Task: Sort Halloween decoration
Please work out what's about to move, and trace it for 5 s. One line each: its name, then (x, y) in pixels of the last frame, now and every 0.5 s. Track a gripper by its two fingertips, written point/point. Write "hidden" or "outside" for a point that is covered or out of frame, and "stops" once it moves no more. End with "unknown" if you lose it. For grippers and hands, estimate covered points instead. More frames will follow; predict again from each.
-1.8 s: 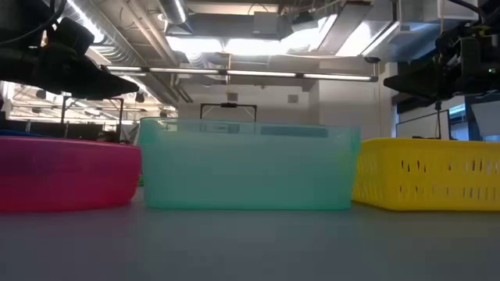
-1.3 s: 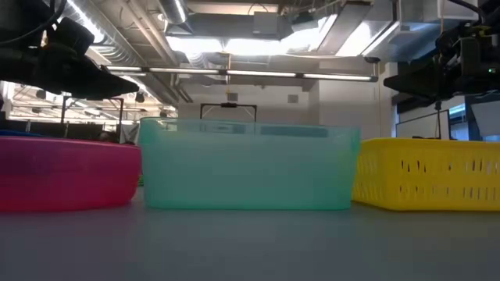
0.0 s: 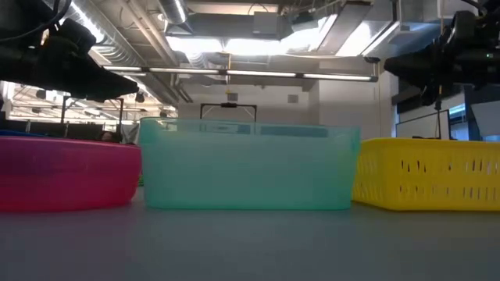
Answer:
robot's right gripper: (385, 63)/(384, 67) (392, 59)/(393, 71) (390, 89)/(395, 94) (395, 130)/(399, 128) (415, 164)/(412, 162) (424, 179)/(420, 177) (418, 181)/(415, 180) (425, 191)/(421, 190) (428, 195)/(425, 193) (419, 188)/(418, 187) (416, 183)/(414, 182)

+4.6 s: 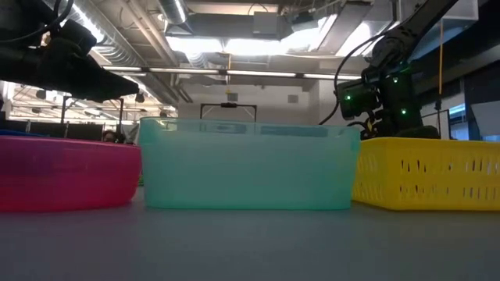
small orange decoration: hidden hidden (314, 119) (297, 105) (286, 99) (296, 166) (309, 192) stops
robot's left gripper: (140, 90)/(137, 87) (140, 90)/(137, 87) (140, 90)/(137, 87) (140, 90)/(137, 87) (141, 84)/(138, 80) (141, 80)/(138, 76) (142, 75)/(140, 68) (154, 67)/(154, 59) (181, 77)/(183, 70) (169, 125)/(169, 120) (157, 165)/(156, 164)
robot's right gripper: (420, 188)/(418, 187) (409, 177)/(408, 176) (337, 130)/(337, 135) (288, 96)/(285, 101) (295, 103)/(289, 109) (293, 102)/(283, 112) (327, 101)/(313, 109) (341, 98)/(336, 105) (347, 94)/(341, 99) stops

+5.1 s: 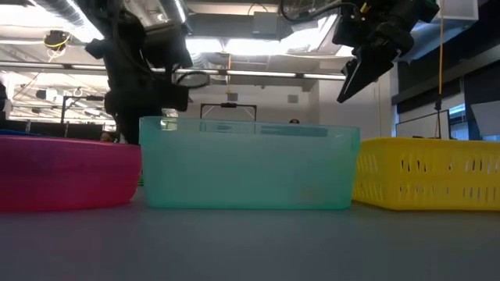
robot's left gripper: (155, 172)/(153, 171) (151, 182)/(150, 183) (148, 183)/(147, 184) (148, 183)/(148, 183) (152, 180)/(152, 181) (180, 143)/(180, 142) (95, 104)/(95, 102) outside outside (5, 105)/outside (53, 110)/(41, 97)
robot's right gripper: (346, 95)/(340, 101) (346, 95)/(340, 101) (346, 95)/(340, 101) (346, 95)/(340, 101) (346, 95)/(340, 101) (346, 95)/(340, 101) (346, 95)/(340, 101) (346, 95)/(340, 101) (346, 95)/(340, 101) (346, 95)/(340, 101) (354, 106)/(352, 110)

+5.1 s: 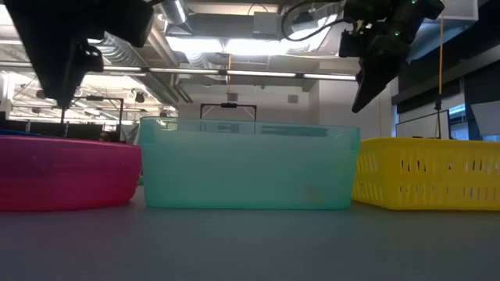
robot's left gripper: (64, 110)/(53, 98) (118, 112)/(118, 101) (141, 111)/(141, 100) (141, 111)/(142, 100) (142, 110)/(143, 99) (145, 109)/(145, 98) (146, 109)/(146, 97) (148, 109)/(149, 98) (152, 108)/(154, 96) (170, 105)/(175, 97) (179, 101)/(186, 97)
robot's right gripper: (357, 107)/(355, 111) (346, 112)/(343, 115) (326, 149)/(316, 148) (323, 180)/(311, 176) (324, 189)/(312, 185) (324, 190)/(318, 188) (323, 189)/(320, 189) (322, 189)/(320, 189) (331, 177)/(329, 177) (343, 133)/(340, 133) (375, 116)/(371, 118)

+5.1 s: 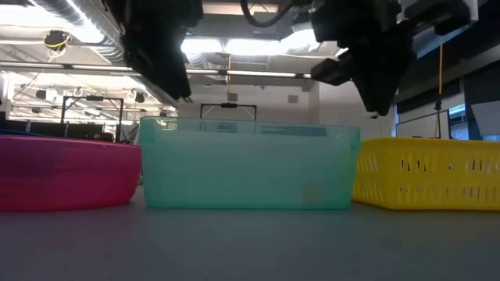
small grey decoration: (373, 112) (391, 108) hidden hidden hidden hidden hidden hidden hidden hidden hidden
robot's left gripper: (180, 101)/(187, 97) (185, 96)/(193, 94) (185, 96)/(193, 94) (185, 117)/(195, 114) (181, 128)/(188, 123) (168, 137)/(173, 134) (135, 171)/(138, 173) (135, 185)/(138, 187) (133, 187)/(135, 188) (140, 183)/(141, 183) (163, 167)/(164, 166)
robot's right gripper: (380, 115)/(376, 116) (396, 110)/(391, 111) (406, 107)/(382, 114) (417, 99)/(392, 107) (385, 125)/(373, 128) (365, 137)/(355, 139) (361, 135)/(351, 137) stops

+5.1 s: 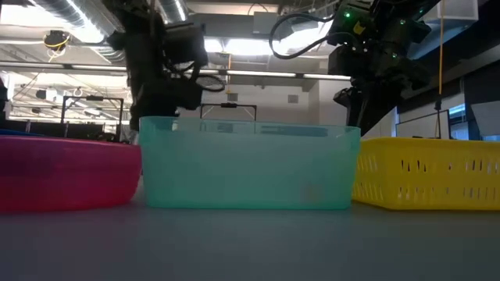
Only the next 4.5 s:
green decoration: hidden (160, 114) (70, 89) hidden hidden hidden hidden hidden hidden hidden
robot's left gripper: (165, 161)/(166, 160) (157, 114)/(158, 112) (63, 96)/(63, 94) outside outside outside (7, 90)/(11, 86) (122, 103)/(134, 104) (177, 121)/(184, 120) (176, 137)/(182, 135)
robot's right gripper: (357, 134)/(348, 136) (354, 133)/(345, 135) (354, 133)/(345, 135) (354, 133)/(345, 135) (354, 133)/(345, 135) (348, 130)/(340, 132) stops

